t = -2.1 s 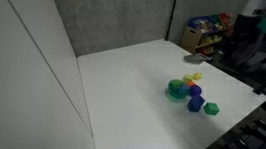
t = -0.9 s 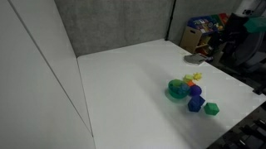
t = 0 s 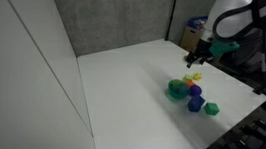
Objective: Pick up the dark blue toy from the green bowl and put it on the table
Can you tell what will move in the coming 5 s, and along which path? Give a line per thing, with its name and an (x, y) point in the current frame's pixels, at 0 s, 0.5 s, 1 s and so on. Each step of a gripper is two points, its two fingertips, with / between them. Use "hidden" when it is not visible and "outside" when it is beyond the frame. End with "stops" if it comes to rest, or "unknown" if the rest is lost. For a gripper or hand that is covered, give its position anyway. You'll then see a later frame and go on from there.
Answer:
dark teal-blue toy: (175, 89) (175, 89) (175, 89) (175, 89) (175, 89) (175, 89) (175, 89) (175, 89) (174, 88) (172, 85) (173, 80)
gripper: (201, 64)/(189, 67) (193, 69)/(184, 74) (192, 71)/(183, 76) (187, 77)/(179, 82) (181, 81)/(175, 87) (178, 83)/(173, 90) (176, 85)/(172, 92) (175, 86)/(171, 92) (173, 88)/(171, 91) (172, 84)/(171, 86) (173, 80)/(172, 82)

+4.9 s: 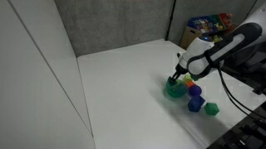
dark teal-blue toy: (172, 81) (177, 76) (191, 78) (206, 81) (219, 84) (221, 88) (214, 90) stops
gripper: (172, 82)/(171, 83) (177, 76)/(176, 77) (189, 72)/(187, 73) (206, 75)/(204, 76) (220, 84)/(218, 85) (222, 89)/(219, 90) (221, 86)/(213, 89) (215, 83)/(207, 87) (210, 81)/(202, 85) (206, 76)/(197, 81) (214, 64)/(204, 69)

